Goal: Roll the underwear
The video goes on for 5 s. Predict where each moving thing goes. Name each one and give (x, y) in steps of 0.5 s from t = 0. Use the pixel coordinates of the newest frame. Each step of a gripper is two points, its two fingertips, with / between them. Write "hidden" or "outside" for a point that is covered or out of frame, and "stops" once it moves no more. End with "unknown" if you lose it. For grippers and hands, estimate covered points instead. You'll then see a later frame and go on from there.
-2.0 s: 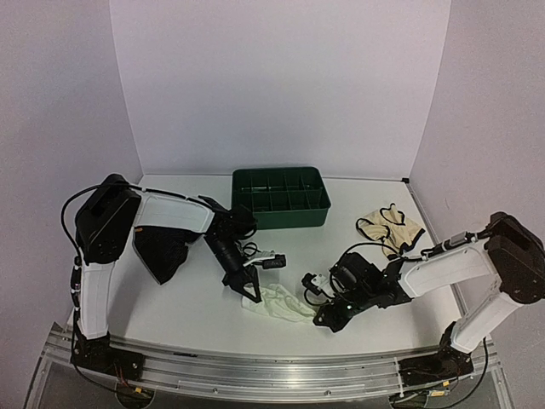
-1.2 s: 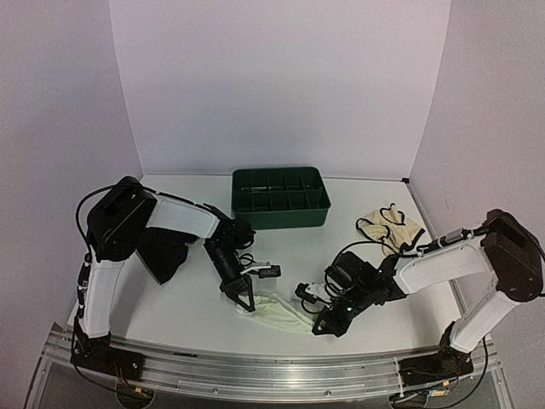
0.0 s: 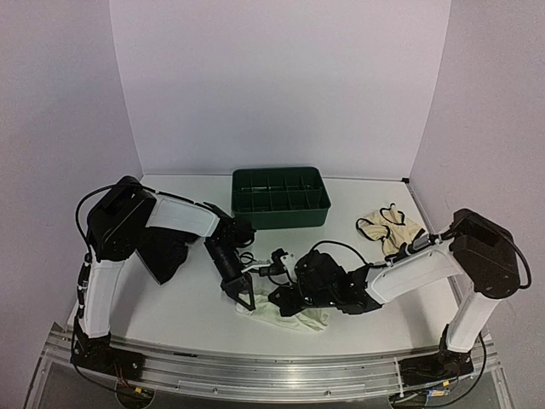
pale green underwear: (282, 312) (282, 312) (281, 312) (281, 311) (280, 307) (279, 304) (278, 301) (277, 297) (277, 294) (275, 292) (274, 290)
robot's left gripper: (253, 307)/(253, 309) (254, 304)/(254, 309) (241, 271)/(243, 281) (262, 296)/(260, 301) (263, 288)/(261, 293) (261, 291)/(260, 294) (259, 290)/(260, 292) (254, 291)/(255, 293) (247, 296)/(249, 298) stops
robot's right gripper: (270, 297)/(270, 297) (276, 302)/(276, 302) (276, 302)/(276, 302) (276, 301)/(276, 301) (276, 301)/(276, 301) (285, 302)/(286, 302) (297, 282)/(301, 282) (327, 314)/(329, 314) (308, 277)/(309, 276) (302, 256)/(307, 253) (289, 250)/(305, 236)

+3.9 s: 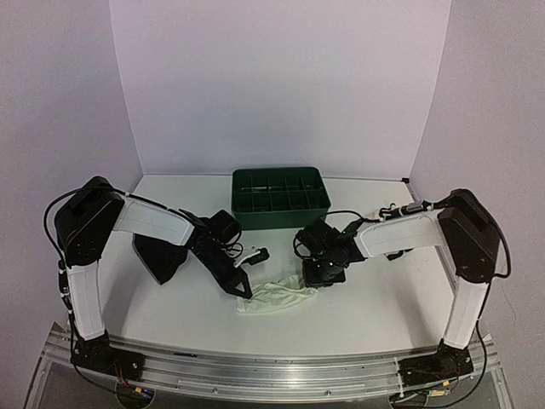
pale green underwear: (277, 295) (276, 292) (274, 290) (273, 287) (272, 285) (270, 287) (269, 291) (268, 294) (272, 293) (275, 292) (270, 293)
robot's left gripper: (248, 295)/(249, 297) (246, 297)/(248, 298) (244, 297)/(246, 297) (243, 297)/(245, 297) (243, 297)/(245, 297) (243, 296)/(246, 296) (237, 285)/(243, 288) (244, 290)/(228, 317) (258, 306)/(246, 324) (256, 312)/(255, 314) (254, 318)/(254, 319)
robot's right gripper: (312, 283)/(314, 282) (301, 258)/(304, 257) (295, 241)/(309, 230) (244, 321)/(255, 301) (240, 318)/(248, 302) (246, 307)/(247, 306) (254, 309)/(254, 309) (256, 321)/(257, 321) (256, 320)/(256, 320) (260, 314)/(264, 315) (289, 290)/(302, 293)

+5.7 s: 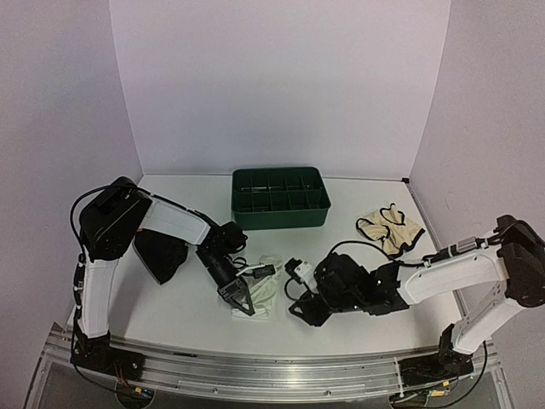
pale green underwear: (259, 289) (260, 289) (259, 288) (259, 288) (262, 286) (267, 284) (272, 285) (274, 285) (273, 285) (268, 286) (260, 291)
robot's left gripper: (252, 313)/(252, 313) (256, 312)/(256, 312) (256, 313)/(256, 313) (257, 312)/(257, 312) (259, 306)/(261, 306) (249, 277)/(243, 291) (259, 291)/(245, 313) (259, 292)/(249, 306) (258, 297)/(257, 298) (257, 303)/(257, 304) (253, 309)/(252, 310)
robot's right gripper: (290, 310)/(301, 299) (261, 324)/(265, 304) (257, 317)/(260, 308) (260, 315)/(260, 313) (263, 310)/(263, 309) (265, 309)/(266, 308) (265, 305)/(266, 305) (264, 303)/(265, 304) (266, 302)/(268, 303) (291, 281)/(305, 286) (285, 282)/(298, 285)

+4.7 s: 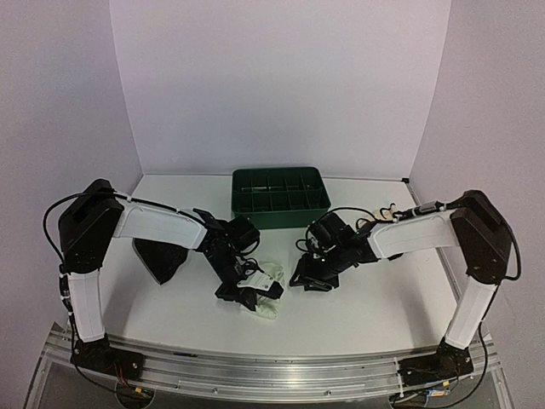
pale green underwear: (264, 291) (257, 291) (255, 291) (255, 292) (253, 302) (254, 307) (259, 306) (263, 304) (262, 304) (254, 300) (254, 300)
robot's left gripper: (255, 308)/(254, 309) (249, 305)/(249, 306) (251, 304)/(251, 304) (251, 304)/(251, 304) (250, 293)/(250, 297) (235, 282)/(228, 295) (249, 296)/(235, 316) (250, 304)/(246, 311) stops
robot's right gripper: (291, 284)/(304, 288) (294, 286)/(307, 286) (259, 319)/(265, 299) (257, 310)/(258, 303) (257, 311)/(259, 309) (259, 318)/(260, 317) (257, 313)/(259, 313) (255, 312)/(257, 313) (273, 297)/(284, 293) (262, 319)/(268, 301) (257, 312)/(258, 302)

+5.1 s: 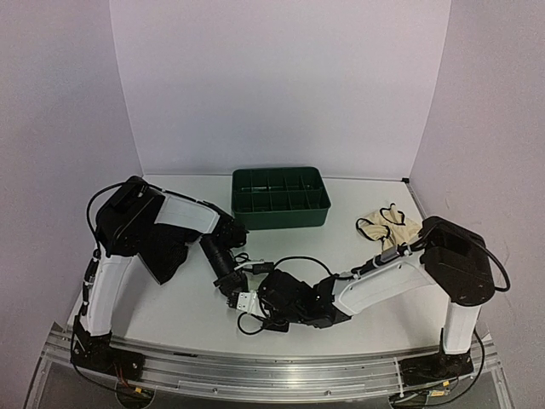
pale green underwear: (254, 300) (259, 298) (263, 302) (264, 302) (260, 303) (256, 305) (255, 305) (257, 301) (264, 304) stops
robot's left gripper: (248, 307)/(248, 308) (237, 278)/(231, 291) (259, 289)/(246, 309) (252, 298)/(251, 299) (248, 304)/(247, 305) (247, 305)/(246, 306) (246, 305)/(246, 307) (233, 280)/(223, 297) (256, 289)/(241, 309) (253, 300)/(251, 301) (254, 300)/(252, 303)
robot's right gripper: (258, 309)/(258, 306) (262, 310)/(263, 309) (259, 307)/(260, 307) (260, 306)/(261, 306) (273, 292)/(287, 279) (260, 319)/(264, 295) (258, 307)/(258, 305) (263, 312)/(263, 311) (262, 309)/(263, 309) (261, 309)/(263, 308) (273, 306)/(283, 288)

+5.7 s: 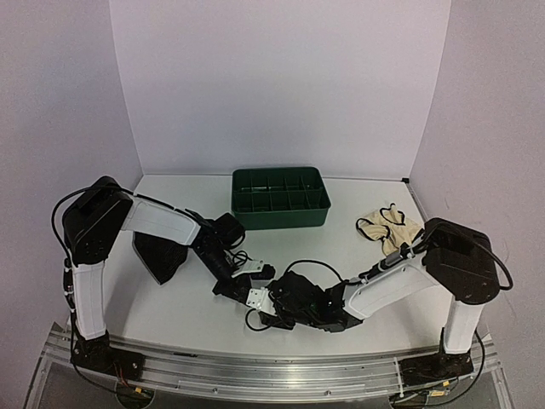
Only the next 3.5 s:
pale green underwear: (261, 306) (261, 306) (285, 286) (309, 175) (321, 202) (320, 204) (316, 207) (318, 211)
robot's left gripper: (253, 302)/(252, 304) (252, 302)/(251, 304) (235, 240)/(233, 258) (221, 226)/(224, 245) (218, 239)/(222, 257) (217, 241)/(222, 259) (217, 244)/(221, 262) (215, 246)/(220, 264)
robot's right gripper: (260, 312)/(266, 290) (258, 304)/(260, 300) (285, 292)/(288, 288) (312, 177)/(316, 176) (317, 197)/(321, 196) (317, 202)/(320, 201) (312, 207)/(315, 207) (313, 211)/(319, 210)

